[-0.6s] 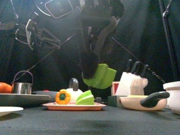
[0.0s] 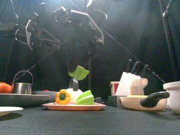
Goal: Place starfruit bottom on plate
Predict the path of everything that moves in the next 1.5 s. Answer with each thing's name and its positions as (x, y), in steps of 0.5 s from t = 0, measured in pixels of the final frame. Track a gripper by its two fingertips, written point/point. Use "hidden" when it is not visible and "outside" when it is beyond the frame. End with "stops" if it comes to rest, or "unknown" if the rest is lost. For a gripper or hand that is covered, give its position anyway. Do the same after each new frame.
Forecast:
green starfruit half: (79, 73) (65, 77) (64, 78) (55, 93)
right gripper: (70, 72)/(77, 73) (57, 73)/(66, 76) (58, 74)/(67, 77) (61, 78)/(71, 84)

